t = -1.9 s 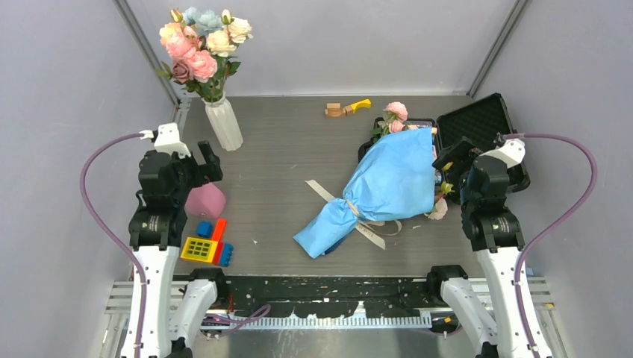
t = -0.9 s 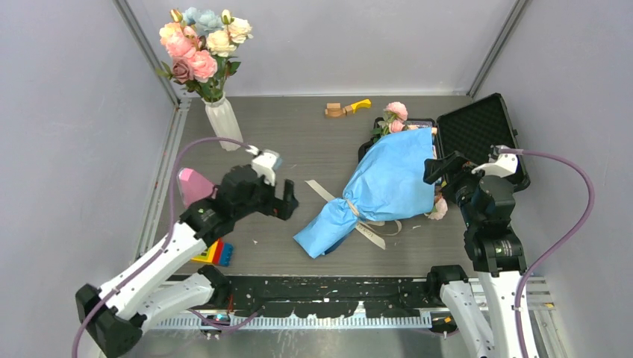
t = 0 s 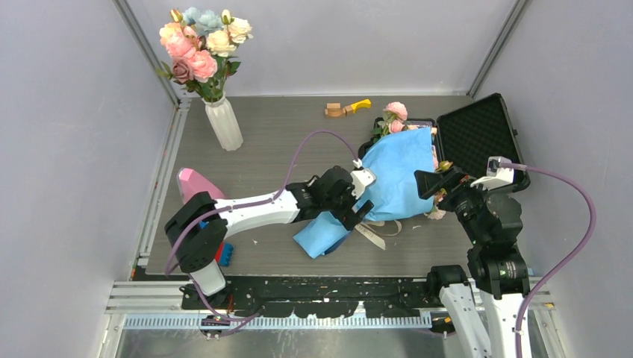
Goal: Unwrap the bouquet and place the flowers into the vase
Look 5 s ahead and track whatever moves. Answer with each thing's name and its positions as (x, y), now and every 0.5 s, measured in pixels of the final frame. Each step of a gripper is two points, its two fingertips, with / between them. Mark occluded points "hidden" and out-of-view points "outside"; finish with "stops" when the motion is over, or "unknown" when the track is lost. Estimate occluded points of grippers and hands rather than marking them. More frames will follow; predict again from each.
flower bouquet in blue paper: (381, 183) (381, 183) (381, 182) (381, 179) (376, 166) (368, 145) (360, 126) (361, 124) (364, 123) (367, 122) (370, 129)
beige ribbon: (358, 217) (358, 217) (361, 220) (365, 222) (363, 218) (362, 207) (362, 198) (360, 203) (363, 202) (368, 201) (370, 202)
robot's left gripper: (343, 198)/(361, 220) (345, 196)/(362, 217) (347, 199)/(361, 217) (353, 208)/(354, 209) (349, 200)/(352, 202) (335, 185)/(338, 186) (342, 178)/(344, 180) (344, 178)/(346, 180) (347, 179)/(348, 180) stops
robot's right gripper: (417, 171)/(442, 178) (416, 172)/(441, 179) (415, 173)/(440, 179) (413, 174)/(438, 180) (398, 185)/(418, 180) (391, 185)/(400, 172) (380, 177)/(383, 170) (347, 188)/(350, 178) (349, 179)/(349, 164) (346, 173)/(346, 160) (346, 162)/(346, 161)

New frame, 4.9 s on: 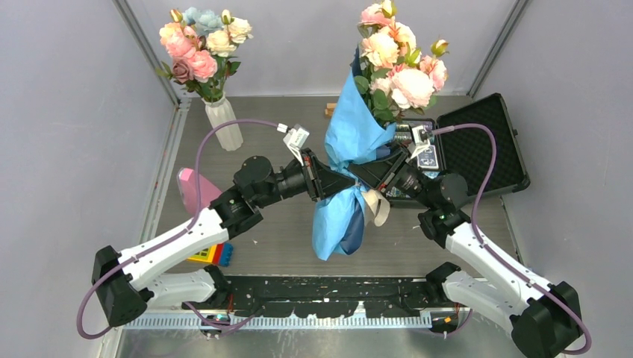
flower bouquet in blue paper: (369, 124) (371, 140) (379, 151) (366, 167) (339, 175) (328, 173) stops
beige ribbon: (370, 201) (371, 205) (386, 212) (386, 221) (366, 222) (353, 217) (346, 214) (342, 212) stops
robot's left gripper: (353, 179)/(354, 180) (332, 173)/(342, 178) (280, 166)/(304, 179) (251, 170)/(280, 180) (248, 169)/(277, 179) (248, 170)/(277, 179) (249, 171)/(278, 180) (249, 172)/(278, 182) (253, 173)/(281, 183) stops
robot's right gripper: (346, 163)/(346, 160) (346, 163)/(347, 163) (375, 169)/(376, 168) (365, 197)/(366, 196) (337, 198)/(339, 197) (321, 189)/(324, 188) (311, 188)/(331, 184) (327, 183)/(349, 179) (351, 221)/(366, 223) (346, 224)/(356, 227) (347, 222)/(349, 223)

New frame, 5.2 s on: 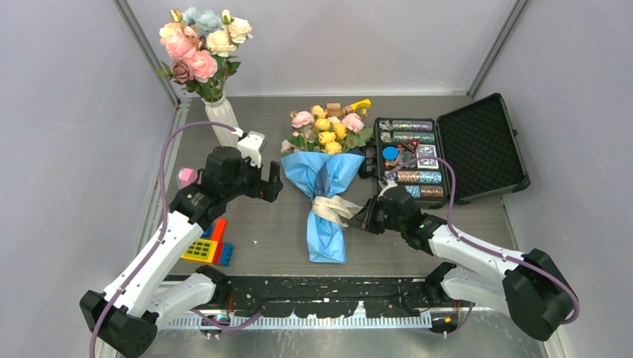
beige ribbon: (340, 212) (336, 209) (325, 210) stops
robot's left gripper: (254, 174)/(282, 184) (253, 173)/(281, 183) (243, 171)/(273, 179) (246, 172)/(275, 181) (248, 173)/(277, 182) (248, 174)/(278, 182) (249, 174)/(278, 182) (249, 174)/(278, 182) (249, 174)/(278, 182) (250, 174)/(279, 183) (273, 194)/(295, 190)
robot's right gripper: (349, 223)/(349, 223) (322, 200)/(322, 200) (280, 209)/(280, 209) (283, 207)/(301, 199) (335, 218)/(352, 217) (337, 223)/(351, 228) (334, 225)/(348, 230) (332, 223)/(343, 228) (336, 223)/(340, 225) (337, 223)/(337, 223) (325, 206)/(325, 206)

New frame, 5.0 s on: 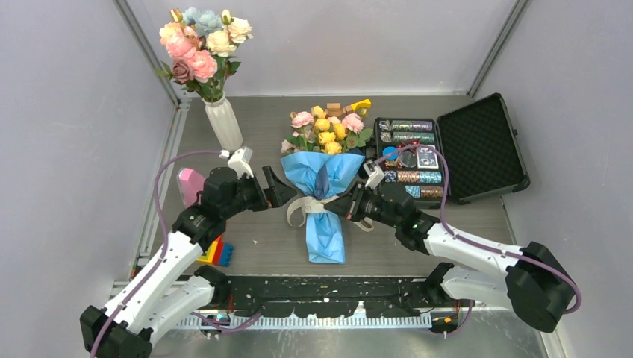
robot's left gripper: (273, 194)/(295, 190) (284, 210)/(301, 199) (299, 216)/(309, 208) (303, 212)/(307, 210) (305, 207)/(305, 207) (300, 213)/(300, 213) (298, 211)/(298, 211) stops
robot's right gripper: (325, 207)/(325, 207) (310, 217)/(310, 217) (306, 215)/(306, 215) (306, 215)/(306, 215) (311, 214)/(321, 212) (361, 203)/(377, 208) (364, 223)/(381, 229) (363, 230)/(363, 230) (344, 244)/(344, 244) (341, 229)/(357, 230) (353, 212)/(367, 219)

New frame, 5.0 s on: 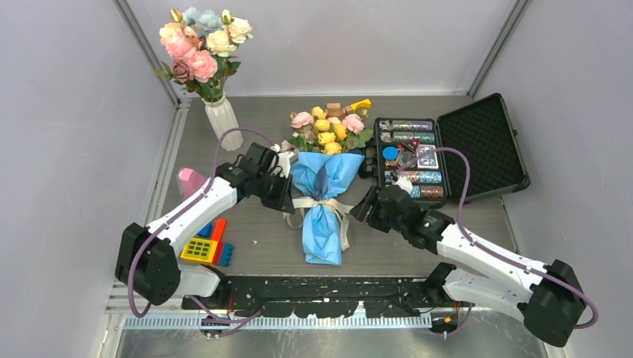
robot's right gripper: (351, 212)/(366, 218) (351, 196)/(360, 209) (344, 197)/(351, 212) (340, 199)/(346, 214) (339, 202)/(341, 207) (347, 195)/(347, 195) (349, 195)/(350, 196) (350, 194)/(351, 195) (337, 202)/(337, 202) (333, 208)/(344, 213) (354, 206)/(367, 217)

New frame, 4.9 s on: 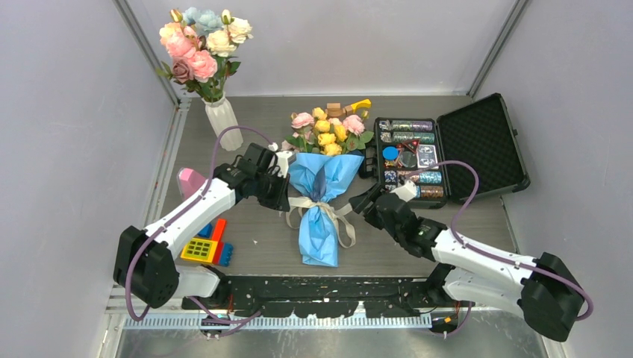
robot's right gripper: (350, 200)/(364, 210) (351, 206)/(361, 216) (338, 201)/(344, 213) (331, 209)/(336, 223) (332, 208)/(336, 220) (341, 211)/(341, 211) (347, 197)/(347, 197) (348, 187)/(348, 187) (359, 187)/(359, 187) (362, 187)/(362, 187) (372, 183)/(372, 183)

